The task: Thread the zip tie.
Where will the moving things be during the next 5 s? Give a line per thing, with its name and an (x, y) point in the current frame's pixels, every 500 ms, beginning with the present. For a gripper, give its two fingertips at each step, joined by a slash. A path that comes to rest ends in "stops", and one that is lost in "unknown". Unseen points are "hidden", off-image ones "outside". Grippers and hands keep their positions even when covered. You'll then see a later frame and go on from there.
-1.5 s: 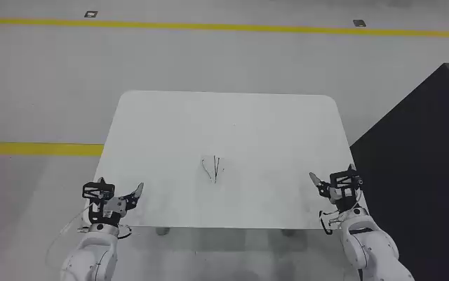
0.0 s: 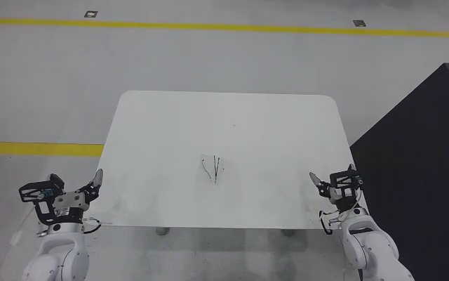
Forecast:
robot's right gripper: (307, 175)/(350, 166) (288, 181)/(323, 166) (261, 160)/(292, 152) (260, 160)/(291, 152) (206, 156)/(243, 148) (196, 152)/(234, 151) (186, 164)/(225, 165) (202, 167)/(221, 168) (200, 165)/(217, 164) (200, 161)/(200, 161) (200, 161)/(200, 161)

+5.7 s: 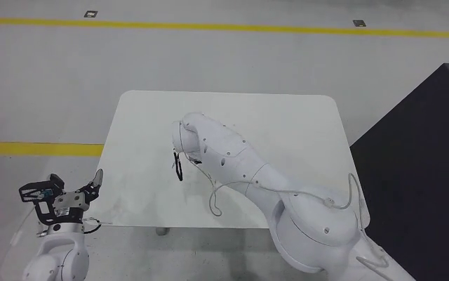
robot's right gripper: (203, 162)/(203, 162) (207, 165)/(207, 165) (210, 164)/(217, 164) (214, 166)/(220, 166) (216, 167)/(219, 167) (218, 167)/(218, 167) (217, 168)/(217, 168) (220, 171)/(221, 170) (217, 170)/(223, 170) (219, 172)/(227, 172) (223, 171)/(224, 171)

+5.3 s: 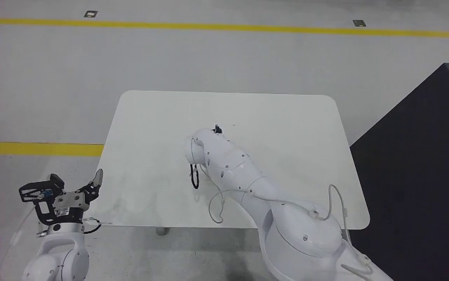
straight black zip tie: hidden hidden hidden hidden hidden hidden hidden (211, 145) (215, 162) (225, 170) (232, 160)
straight black zip tie: hidden hidden hidden hidden hidden hidden hidden (212, 145) (216, 162) (226, 170) (232, 160)
robot's right gripper: (222, 170)/(222, 170) (217, 171)/(217, 171) (213, 164)/(214, 164) (207, 162)/(207, 162) (207, 162)/(207, 162) (203, 157)/(203, 157) (210, 144)/(211, 144) (210, 144)/(211, 145) (213, 162)/(213, 162) (222, 171)/(222, 171) (236, 163)/(236, 163)

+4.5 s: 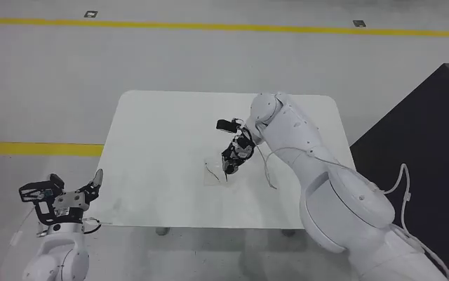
straight black zip tie: (225, 170) (232, 160) (229, 149) (226, 153) (227, 163) (227, 162) (227, 163) (224, 163) (222, 168) (218, 171) (218, 171)
straight black zip tie: (226, 170) (232, 160) (229, 149) (226, 153) (227, 163) (227, 162) (227, 163) (225, 163) (222, 167) (220, 171) (220, 171)
robot's right gripper: (222, 171)/(222, 171) (236, 163)/(236, 163) (230, 152)/(231, 152) (226, 164)/(226, 164) (225, 163)/(226, 163) (227, 166)/(227, 166) (228, 167)/(228, 167) (226, 166)/(226, 165) (225, 165)/(227, 161) (221, 165)/(228, 156) (203, 179)/(220, 158)

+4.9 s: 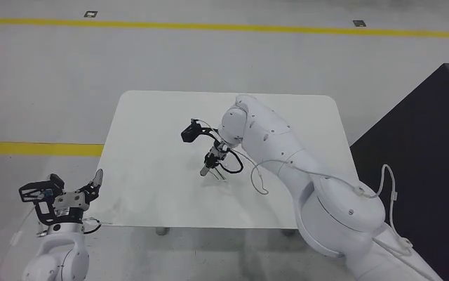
clear plastic container: (216, 173) (216, 173) (216, 173) (218, 173) (220, 173) (223, 174) (230, 178) stops
straight black zip tie: (218, 171) (218, 171) (218, 171) (220, 172) (221, 172) (224, 173) (231, 178) stops
straight black zip tie: (220, 171) (220, 171) (220, 171) (221, 172) (222, 172) (225, 173) (232, 177) stops
curved black zip tie: (211, 171) (211, 171) (211, 172) (213, 173) (214, 173) (217, 175) (226, 180) stops
robot's right gripper: (201, 176)/(216, 156) (210, 178)/(219, 168) (211, 178)/(218, 171) (213, 179)/(220, 171) (219, 177)/(219, 176) (229, 179)/(229, 179) (236, 180)/(236, 180) (221, 180)/(221, 179) (224, 183)/(224, 182) (223, 181)/(224, 179) (224, 183)/(226, 179)

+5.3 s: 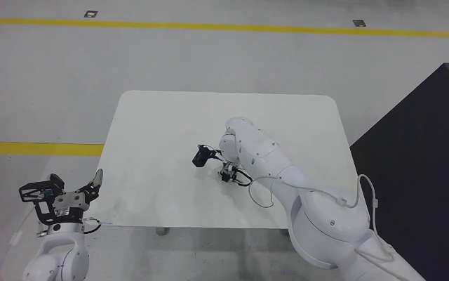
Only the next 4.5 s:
robot's right gripper: (225, 184)/(228, 178) (224, 184)/(227, 178) (226, 182)/(226, 182) (220, 178)/(220, 177) (221, 181)/(221, 181) (221, 182)/(223, 178) (221, 185)/(224, 179) (223, 186)/(225, 180) (225, 184)/(225, 183) (219, 181)/(219, 181)

